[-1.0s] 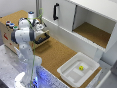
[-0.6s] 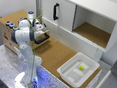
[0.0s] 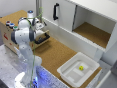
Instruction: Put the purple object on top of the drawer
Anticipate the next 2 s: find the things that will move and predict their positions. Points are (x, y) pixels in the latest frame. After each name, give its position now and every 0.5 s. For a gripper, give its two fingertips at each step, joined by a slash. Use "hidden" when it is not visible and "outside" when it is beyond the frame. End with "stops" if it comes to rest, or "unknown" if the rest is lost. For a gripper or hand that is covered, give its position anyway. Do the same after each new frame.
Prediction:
purple object: hidden (34, 27) (32, 23) hidden hidden
gripper: (35, 30)/(33, 31) (36, 24)/(33, 25) (34, 20)/(32, 21) (31, 19)/(29, 20) (30, 19)/(28, 20)

